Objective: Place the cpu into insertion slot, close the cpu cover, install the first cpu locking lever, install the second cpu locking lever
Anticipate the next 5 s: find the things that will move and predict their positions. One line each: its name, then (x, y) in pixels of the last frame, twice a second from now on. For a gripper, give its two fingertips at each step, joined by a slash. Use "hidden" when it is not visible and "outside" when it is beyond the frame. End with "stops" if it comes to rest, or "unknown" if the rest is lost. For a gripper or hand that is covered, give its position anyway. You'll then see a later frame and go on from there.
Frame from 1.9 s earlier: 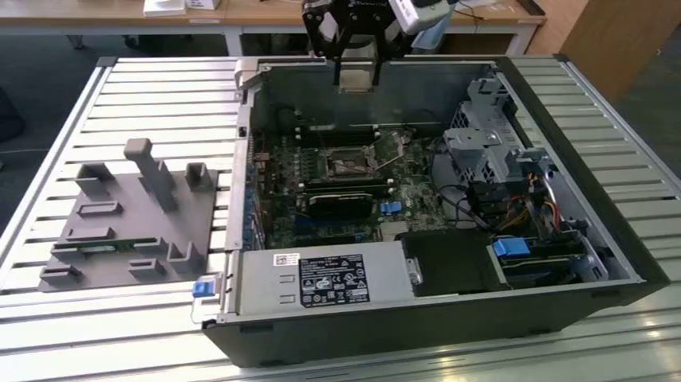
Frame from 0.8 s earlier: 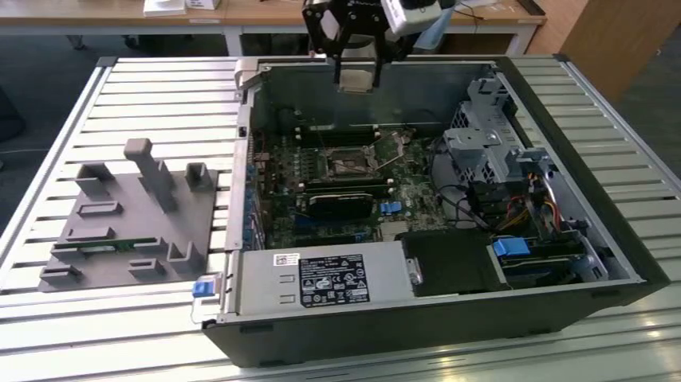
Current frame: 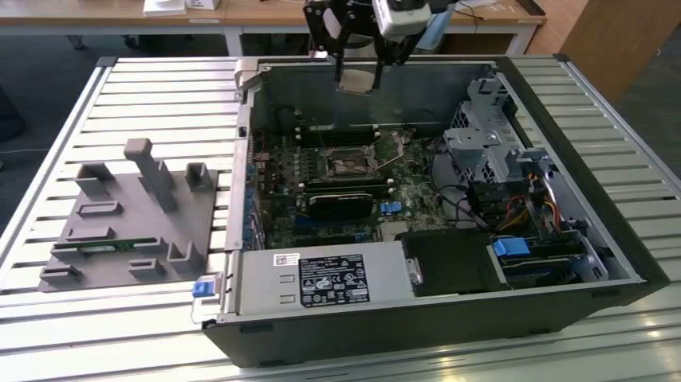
gripper: (374, 83)/(342, 77) (375, 85)/(343, 77) (376, 86)/(345, 77) (376, 87)/(346, 76) (376, 88)/(347, 76) (376, 89)/(348, 77) (377, 91)/(350, 77) (376, 94)/(352, 79) (376, 97)/(354, 80) stops

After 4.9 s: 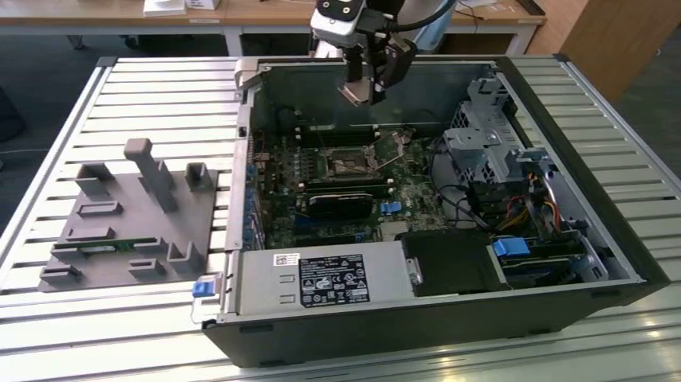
silver cpu chip: (358, 92) (358, 94) (358, 95) (358, 97) (358, 100) (358, 102) (358, 105) (357, 108) (357, 111) stops
gripper: (375, 100)/(356, 83) (374, 103)/(357, 84) (374, 105)/(359, 86) (373, 108)/(360, 88) (372, 111)/(362, 90) (370, 113)/(363, 93) (369, 116)/(363, 96) (369, 121)/(362, 101) (368, 123)/(362, 103) stops

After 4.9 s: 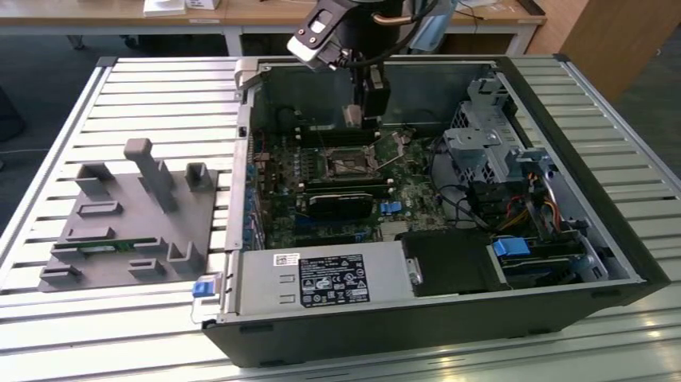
silver cpu chip: (356, 116) (356, 118) (355, 121) (355, 123) (355, 125) stops
gripper: (368, 127)/(362, 107) (367, 129)/(361, 109) (367, 133)/(361, 112) (366, 135)/(360, 115) (366, 137)/(360, 117) stops

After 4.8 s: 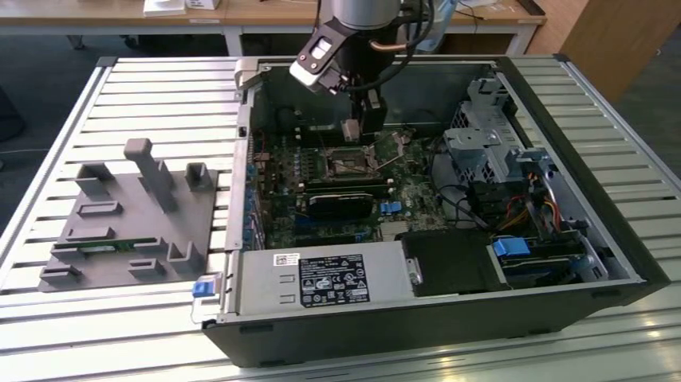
silver cpu chip: (354, 129) (354, 130) (354, 131) (354, 132) (354, 134) (353, 135) (353, 137) (353, 139) (353, 141) stops
gripper: (365, 141)/(359, 121) (365, 142)/(359, 122) (365, 142)/(359, 122) (365, 143)/(359, 123) (365, 145)/(359, 125) (365, 146)/(359, 126) (364, 148)/(358, 128) (364, 150)/(358, 130) (363, 153)/(358, 133) stops

